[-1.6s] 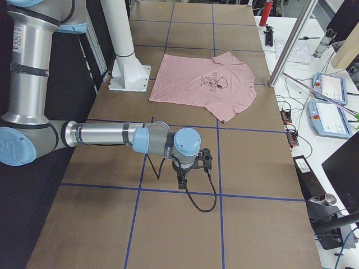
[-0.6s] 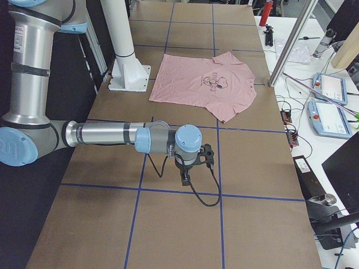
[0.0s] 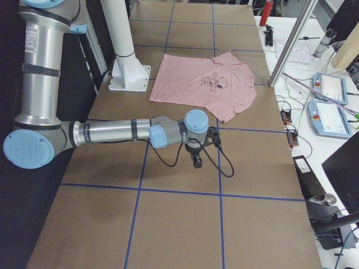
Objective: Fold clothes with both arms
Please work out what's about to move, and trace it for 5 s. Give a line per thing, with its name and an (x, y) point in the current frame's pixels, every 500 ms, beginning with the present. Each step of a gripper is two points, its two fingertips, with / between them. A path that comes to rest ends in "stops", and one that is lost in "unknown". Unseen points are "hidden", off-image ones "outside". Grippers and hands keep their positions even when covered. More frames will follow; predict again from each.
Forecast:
robot's left gripper: outside outside outside outside outside outside outside outside outside (212, 17)/(210, 19) (222, 44)/(221, 47)
robot's right gripper: (191, 147)/(196, 164) (208, 114)/(211, 128) (222, 106)/(221, 117) (228, 116)/(225, 125) (226, 117)/(224, 124) (225, 119)/(225, 120) (225, 108)/(225, 108) (227, 98)/(227, 98) (228, 94)/(227, 96) (226, 86)/(223, 95) (216, 83)/(213, 95)

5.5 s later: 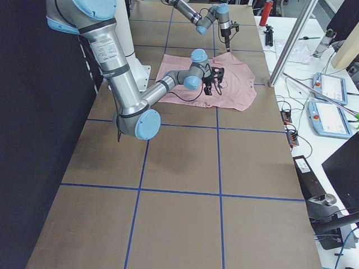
robot's left gripper: (228, 48)/(228, 53) (229, 50)/(229, 54) (228, 53)/(228, 55) (229, 55)/(229, 55) (226, 64)/(226, 64) (228, 67)/(228, 67) (229, 67)/(229, 67) (216, 64)/(217, 65) (203, 62)/(204, 62) stops
robot's right gripper: (214, 83)/(211, 95) (214, 83)/(211, 95) (214, 83)/(211, 94) (214, 83)/(211, 94) (214, 83)/(211, 95) (213, 83)/(210, 95) (213, 82)/(210, 94) (199, 78)/(195, 90) (172, 83)/(166, 92) (160, 91)/(153, 99) (155, 94)/(148, 101)

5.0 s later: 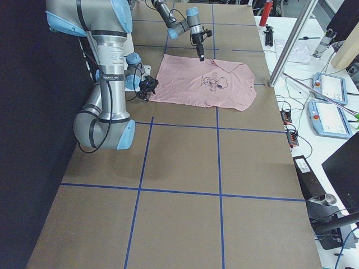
robot's left gripper: (202, 62)/(203, 62) (202, 62)/(203, 62) (201, 59)/(202, 59) (186, 52)/(188, 54) (173, 48)/(175, 52) (168, 52)/(169, 56) (166, 53)/(167, 57) (166, 55)/(167, 57) (166, 56)/(166, 57) (162, 54)/(162, 54) (153, 47)/(153, 47)
robot's right gripper: (155, 94)/(148, 101) (152, 98)/(151, 99) (151, 95)/(151, 96) (151, 93)/(151, 94) (150, 91)/(150, 91) stops

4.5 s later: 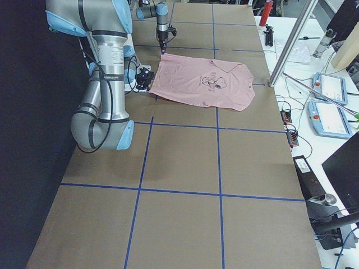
pink printed T-shirt: (204, 82) (204, 82) (205, 81) (209, 81) (214, 80) (218, 80) stops
robot's left gripper: (163, 54)/(163, 55) (154, 47)/(154, 47) (165, 40)/(165, 40) (196, 43)/(196, 43) (214, 42)/(215, 42) (221, 39)/(221, 39) (227, 47)/(227, 47) (230, 52)/(230, 52) (230, 55)/(230, 55) (228, 53)/(229, 54) (224, 48)/(225, 49)
robot's right gripper: (149, 90)/(149, 91) (148, 91)/(147, 91) (166, 84)/(166, 85) (204, 83)/(204, 83) (225, 89)/(225, 89) (238, 92)/(238, 92) (241, 97)/(241, 97) (241, 99)/(241, 99) (240, 100)/(238, 103) (237, 94)/(233, 100) (210, 98)/(205, 105)

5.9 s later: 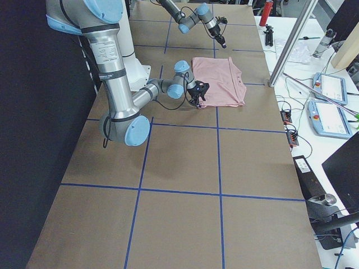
pink printed T-shirt: (218, 82) (218, 82) (215, 83) (209, 85) (202, 88) (190, 91) (178, 95) stops
robot's left gripper: (224, 48)/(225, 49) (224, 48)/(225, 49) (224, 48)/(225, 49) (224, 48)/(226, 49) (224, 48)/(225, 49) (224, 47)/(225, 47) (214, 52)/(216, 52) (186, 59)/(189, 60) (179, 61)/(182, 64) (180, 63)/(182, 66) (180, 64)/(182, 67)
robot's right gripper: (205, 101)/(201, 107) (206, 102)/(203, 107) (205, 104)/(205, 104) (197, 94)/(197, 94) (164, 95)/(164, 95) (136, 98)/(134, 101) (159, 88)/(150, 97) (186, 84)/(177, 95) (190, 84)/(181, 95) stops

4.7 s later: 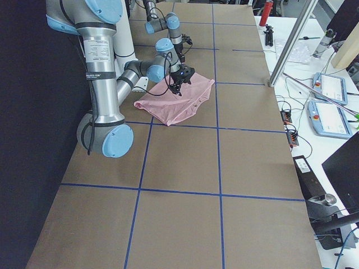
pink printed T-shirt: (178, 95) (178, 95) (186, 90) (196, 84) (205, 77) stops
robot's left gripper: (180, 64)/(182, 67) (180, 65)/(182, 67) (182, 66)/(182, 66) (198, 57)/(198, 57) (231, 55)/(231, 55) (237, 54)/(238, 55) (232, 52)/(234, 53) stops
robot's right gripper: (190, 85)/(181, 95) (190, 85)/(181, 95) (190, 85)/(181, 96) (189, 85)/(181, 96) (189, 84)/(180, 94) (184, 75)/(176, 85) (184, 75)/(176, 83) (181, 78)/(174, 85) (178, 82)/(171, 88) (176, 85)/(172, 89) (174, 86)/(174, 87)

